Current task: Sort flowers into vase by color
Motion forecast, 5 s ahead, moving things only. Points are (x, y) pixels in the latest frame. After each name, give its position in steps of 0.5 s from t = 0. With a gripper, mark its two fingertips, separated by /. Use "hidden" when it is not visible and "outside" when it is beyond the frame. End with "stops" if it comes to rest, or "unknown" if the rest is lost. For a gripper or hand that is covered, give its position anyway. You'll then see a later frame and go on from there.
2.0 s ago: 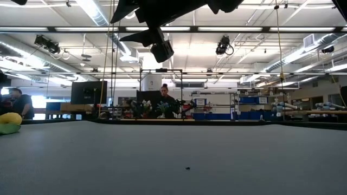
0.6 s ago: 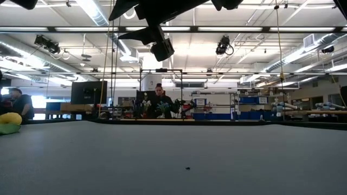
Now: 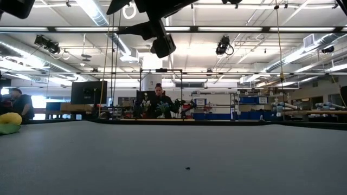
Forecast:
robot's left gripper: outside outside outside outside outside outside (65, 1)/outside (65, 28)/(73, 15) (72, 62)/(89, 51) (41, 98)/(66, 92) outside/(27, 119)
robot's right gripper: (109, 14)/(117, 33) (99, 9)/(108, 30) (94, 27)/(108, 47) (74, 32)/(92, 51) (21, 86)/(50, 100) outside/(26, 126) (20, 121)/(48, 125) (100, 74)/(115, 78) (139, 57)/(147, 63) (145, 55)/(152, 62) (149, 58)/(155, 64)

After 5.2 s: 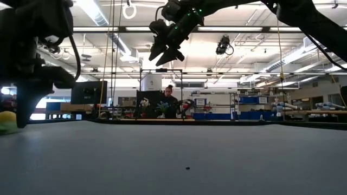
yellow flower with green stem: (8, 122) (39, 87) (70, 52) hidden hidden hidden hidden hidden hidden hidden hidden
robot's left gripper: outside/(21, 126) (13, 133)/(15, 132) (79, 77)/(79, 77) outside outside outside outside outside outside outside outside
robot's right gripper: (149, 58)/(155, 64) (149, 58)/(155, 64) (151, 61)/(157, 67) (141, 55)/(151, 60) (136, 39)/(149, 46) (133, 25)/(148, 34) (134, 26)/(149, 35) (139, 29)/(154, 37) (141, 30)/(156, 38) (140, 28)/(155, 36) (140, 24)/(156, 33)

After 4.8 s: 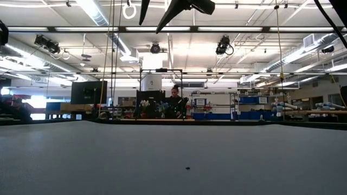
robot's left gripper: outside outside outside outside outside outside outside outside (137, 20)/(137, 20) (113, 26)/(113, 26) (96, 38)/(96, 38)
robot's right gripper: (140, 26)/(156, 35) (140, 21)/(156, 30) (140, 19)/(157, 29) (140, 16)/(158, 26) (145, 5)/(160, 14) outside outside outside outside (232, 13)/(232, 13) (257, 26)/(257, 26)

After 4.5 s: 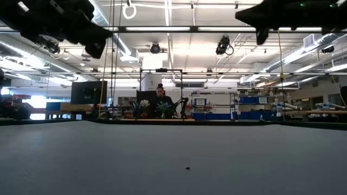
robot's left gripper: (112, 30)/(112, 30) (94, 39)/(94, 39) (92, 39)/(92, 39) (78, 39)/(78, 39) (81, 45)/(80, 45) (83, 50)/(83, 50) stops
robot's right gripper: (233, 14)/(233, 14) (258, 27)/(258, 27) (267, 24)/(267, 24) (276, 23)/(276, 23) (278, 40)/(278, 40) (275, 44)/(274, 46) stops

